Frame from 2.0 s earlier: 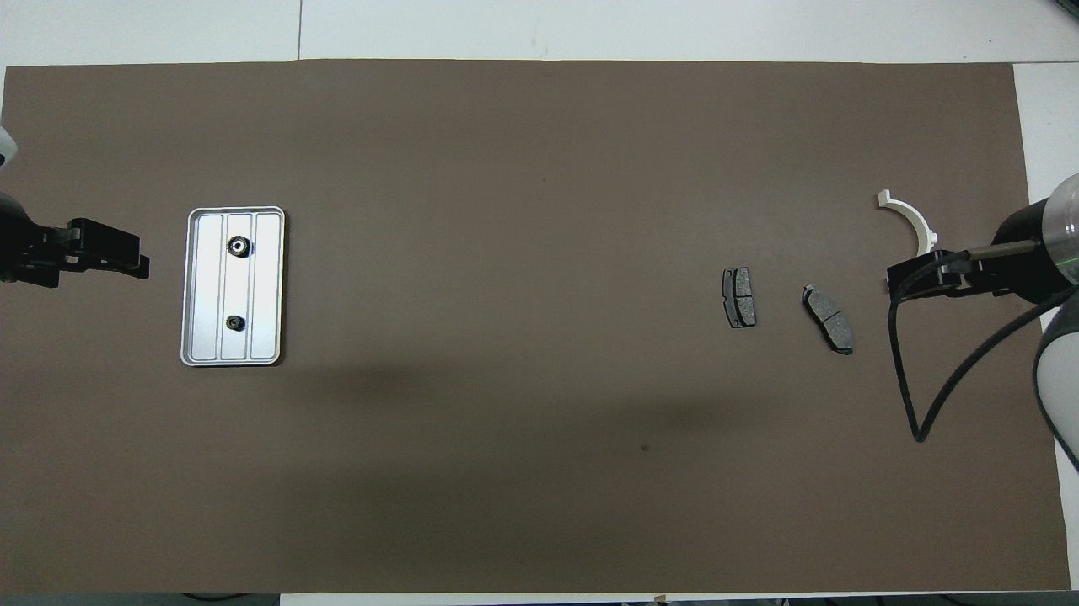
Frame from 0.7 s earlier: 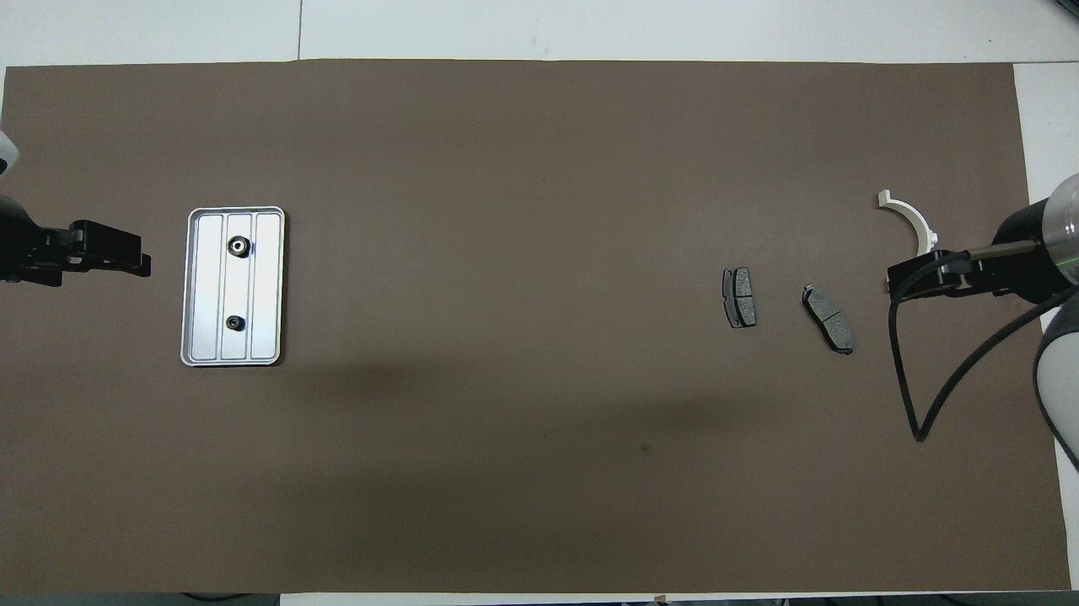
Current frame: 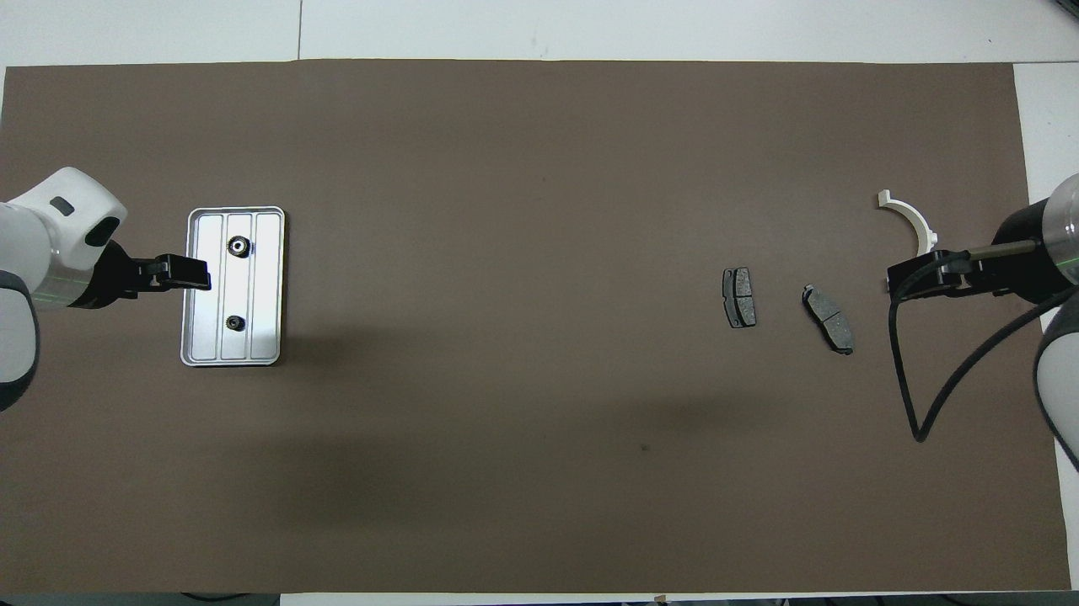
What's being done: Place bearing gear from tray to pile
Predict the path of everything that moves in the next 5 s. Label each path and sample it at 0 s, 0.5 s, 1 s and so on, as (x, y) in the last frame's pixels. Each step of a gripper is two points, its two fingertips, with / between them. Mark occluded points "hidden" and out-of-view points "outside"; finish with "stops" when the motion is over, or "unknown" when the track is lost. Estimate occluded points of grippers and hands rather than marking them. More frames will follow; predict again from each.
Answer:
small black bearing gear: (234, 322) (234, 322) (234, 322) (234, 322) (234, 322) (234, 322) (234, 322) (234, 322) (234, 320) (223, 288) (291, 265)
robot's left gripper: (202, 280)/(133, 288) (243, 286)/(183, 289) (260, 287)/(201, 285) (248, 296)/(190, 291) (252, 303)/(194, 298) (255, 315)/(199, 310) (259, 322)/(202, 318) (255, 322)/(208, 319) (242, 318)/(227, 317) (230, 291)/(215, 290) (290, 263)/(274, 264)
robot's right gripper: (993, 284)/(897, 291) (993, 284)/(897, 291) (994, 284)/(898, 291) (995, 284)/(899, 291) (997, 284)/(901, 290) (997, 284)/(901, 290) (997, 284)/(901, 290) (997, 284)/(901, 290) (997, 284)/(901, 290) (983, 279)/(890, 285) (937, 276)/(853, 282)

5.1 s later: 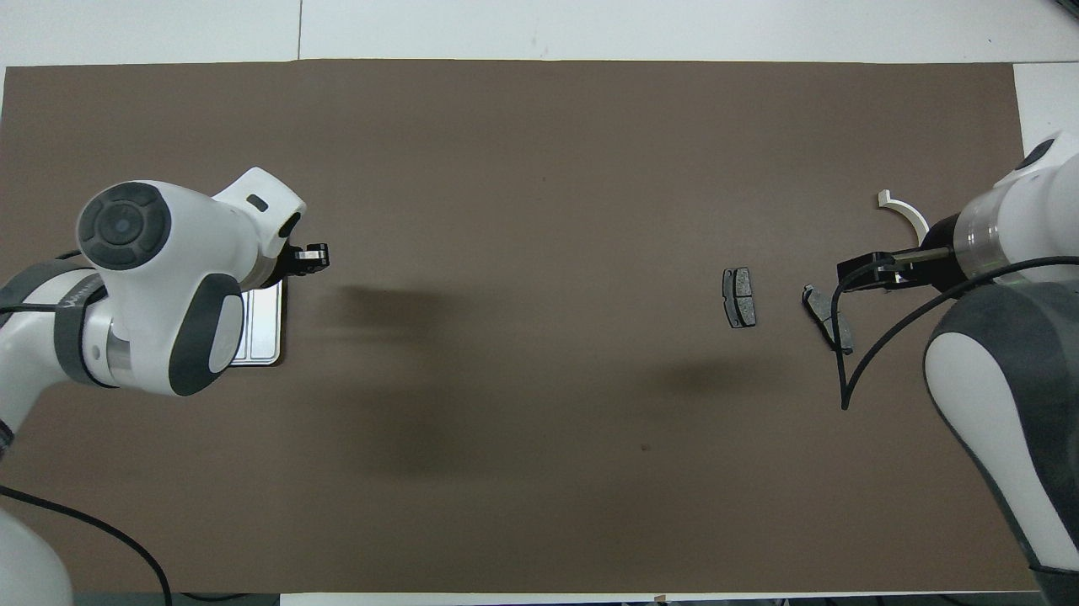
small black bearing gear: (302, 263) hidden hidden hidden hidden (467, 269) (467, 269) (467, 269) (467, 269) hidden hidden
robot's left gripper: (305, 263)/(288, 265) (420, 243)/(404, 247) (464, 246)/(449, 250) (470, 258)/(456, 262) (471, 264)/(457, 268) (475, 251)/(434, 264) (325, 186)/(260, 196) (207, 214)/(141, 214) (217, 225)/(155, 222) (251, 224)/(190, 220) (253, 239)/(193, 234)
robot's right gripper: (930, 275)/(848, 282) (879, 265)/(805, 268) (829, 250)/(763, 250) (785, 248)/(724, 247) (784, 247)/(722, 246) (784, 247)/(722, 246) (748, 256)/(686, 247) (681, 278)/(620, 266) (640, 281)/(576, 268) (556, 291)/(496, 271) (517, 288)/(460, 268)

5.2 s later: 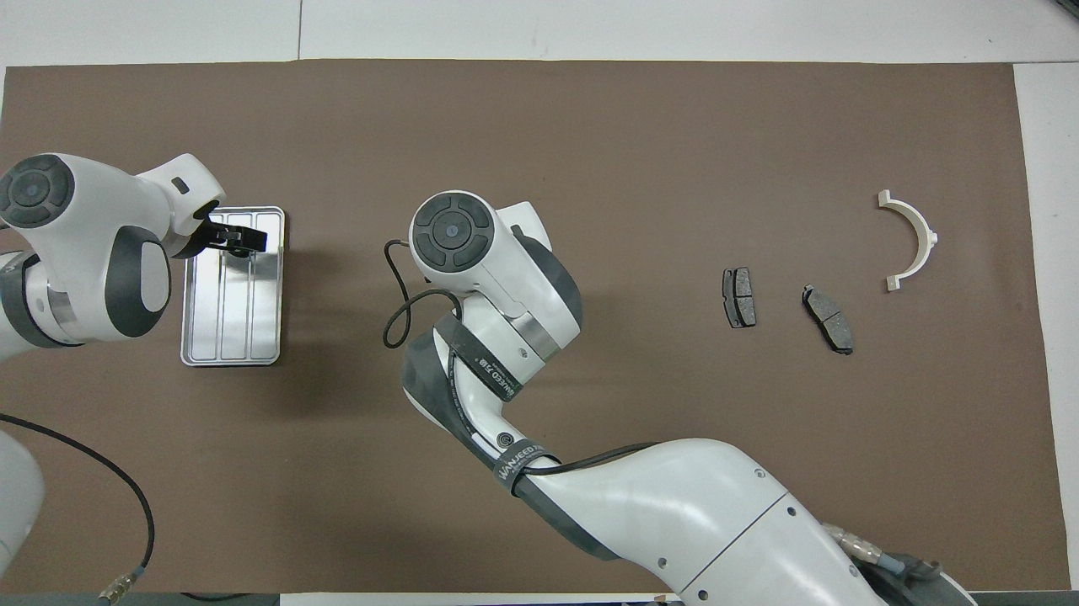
robot's left gripper: (254, 242)/(196, 237) (260, 246)/(203, 243) (264, 249)/(207, 249) (264, 250)/(208, 251) (265, 255)/(209, 255) (263, 253)/(206, 254) (263, 252)/(207, 252) (263, 247)/(207, 247) (267, 245)/(211, 245) (264, 242)/(214, 242) (250, 235)/(230, 235)
robot's right gripper: (512, 287)/(456, 267) (506, 292)/(454, 276) (504, 289)/(455, 272) (502, 290)/(454, 270) (490, 283)/(462, 271) (482, 279)/(469, 273) (483, 278)/(470, 272) (504, 264)/(491, 258) (572, 221)/(556, 218) (693, 180)/(676, 182) (787, 166)/(770, 171)

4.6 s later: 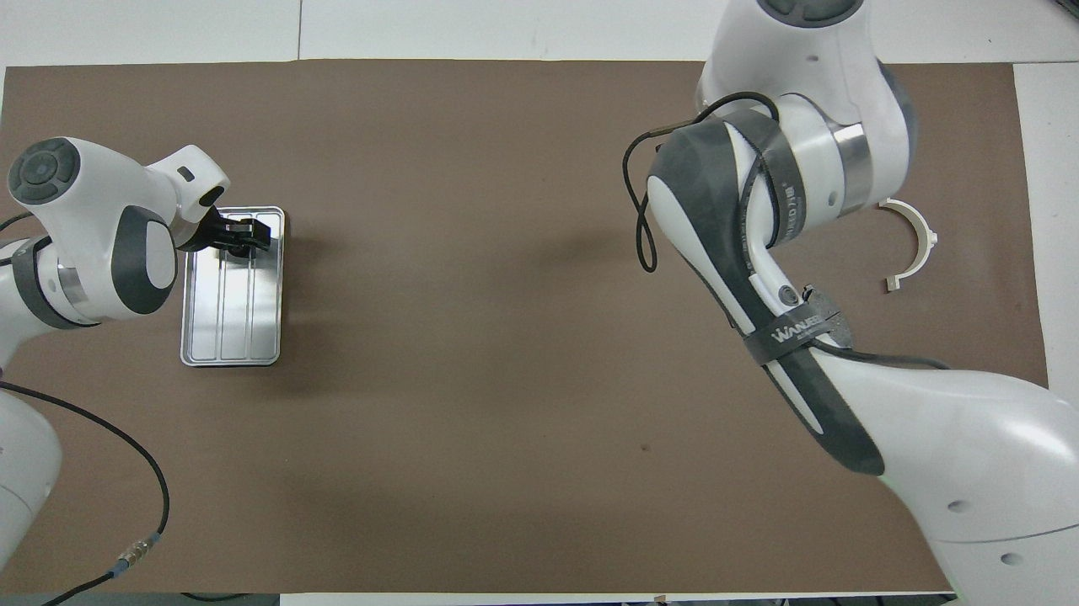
small black bearing gear: hidden hidden hidden (845, 215) (847, 228) (845, 235) (841, 240) (838, 244) hidden hidden hidden
black bearing gear with silver centre: (239, 246) (238, 238) (245, 202) (393, 216) hidden hidden hidden hidden hidden (519, 310) (519, 310)
robot's left gripper: (261, 240)/(218, 240) (248, 232)/(228, 232) (238, 188)/(217, 192) (393, 196)/(373, 207) (523, 258)/(503, 269) (516, 275)/(500, 288) (515, 292)/(504, 309) (519, 291)/(503, 314) (470, 194)/(418, 237) (269, 170)/(200, 191) (150, 226)/(71, 216)
robot's right gripper: (714, 174)/(696, 177) (800, 167)/(783, 172) (839, 173)/(824, 179) (854, 211)/(840, 217) (857, 232)/(843, 237) (853, 240)/(839, 245) (851, 246)/(837, 251) (848, 246)/(835, 250) (850, 245)/(833, 251) (864, 226)/(811, 245) (863, 214)/(802, 232)

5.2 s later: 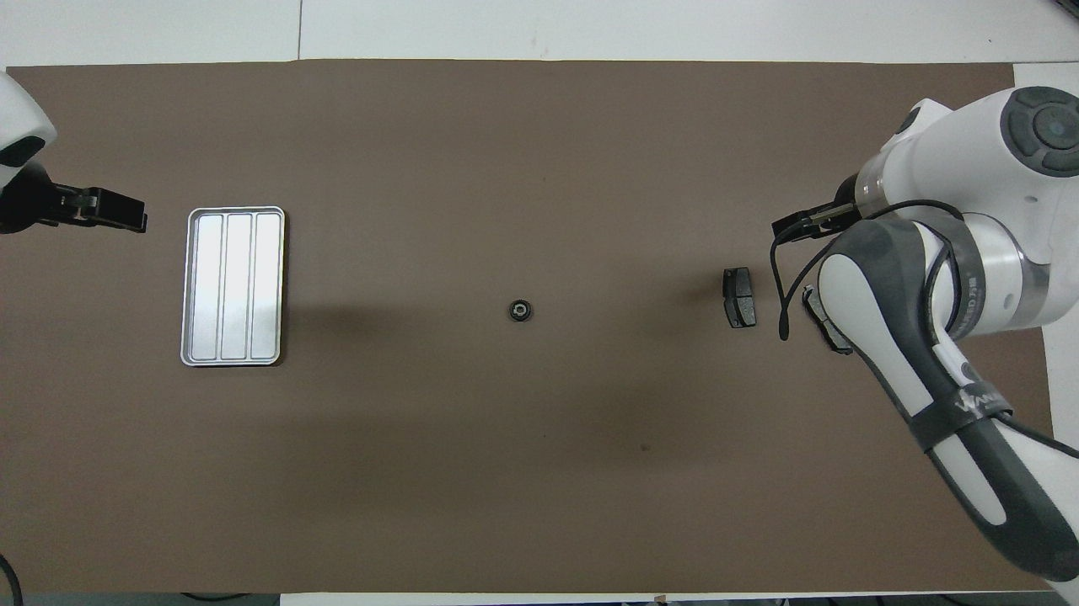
robot's left gripper: (136, 221)/(53, 216) (101, 252)/(9, 253) (97, 281)/(5, 282) (109, 257)/(18, 257) (110, 221)/(19, 220) (112, 220)/(21, 220) (115, 220)/(25, 220) (117, 220)/(29, 221) (122, 221)/(34, 222) (125, 226)/(38, 226) (129, 225)/(43, 225)
robot's right gripper: (849, 219)/(784, 235) (760, 263)/(686, 264) (662, 317)/(590, 303) (594, 328)/(530, 309) (564, 325)/(505, 305) (543, 314)/(488, 295) (549, 305)/(495, 285) (551, 311)/(498, 291) (545, 315)/(497, 295) (534, 314)/(505, 302) (530, 312)/(510, 304)

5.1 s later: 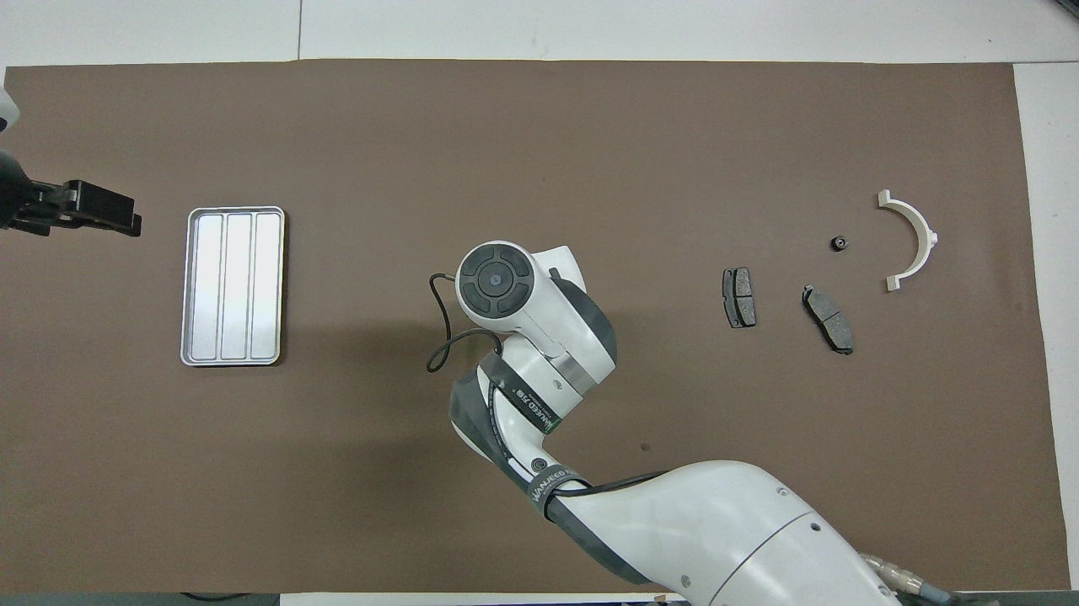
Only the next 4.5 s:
robot's left gripper: (130, 224)/(43, 224) (130, 218)/(43, 218) (123, 217)/(34, 217) (119, 217)/(30, 217) (119, 217)/(31, 217) (119, 217)/(31, 217) (119, 217)/(31, 217) (124, 233)/(36, 233) (123, 251)/(35, 251) (124, 252)/(37, 252)
robot's right gripper: (530, 312)/(510, 304) (538, 298)/(519, 290) (613, 258)/(589, 253) (728, 219)/(703, 221) (793, 206)/(769, 210) (798, 217)/(776, 222) (787, 224)/(765, 229) (780, 226)/(759, 230) (781, 226)/(756, 231) (800, 217)/(743, 229)

